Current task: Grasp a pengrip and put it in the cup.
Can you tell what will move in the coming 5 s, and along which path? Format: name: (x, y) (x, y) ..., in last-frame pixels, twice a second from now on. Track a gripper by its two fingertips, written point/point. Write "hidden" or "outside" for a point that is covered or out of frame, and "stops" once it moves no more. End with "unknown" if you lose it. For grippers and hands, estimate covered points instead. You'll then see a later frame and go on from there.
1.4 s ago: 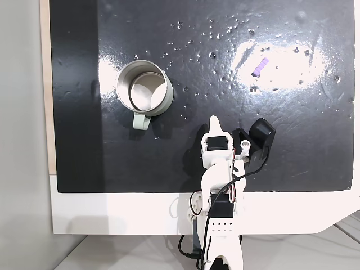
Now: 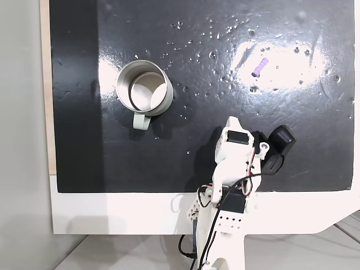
gripper: (235, 119)/(235, 119) (241, 105)/(241, 105) (260, 97)/(260, 97) (265, 86)/(265, 86) (274, 80)/(274, 80) (279, 74)/(279, 73) (280, 61)/(279, 55) (270, 59)/(262, 43) (263, 71)/(252, 58) (262, 74)/(261, 73) (252, 77)/(252, 77)

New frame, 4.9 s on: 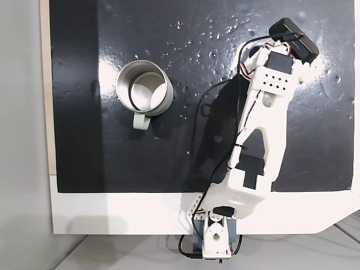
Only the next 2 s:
gripper: (257, 79)/(257, 79) (207, 76)/(206, 75) (140, 105)/(140, 104) (134, 96)/(133, 95) (136, 94)/(117, 69)

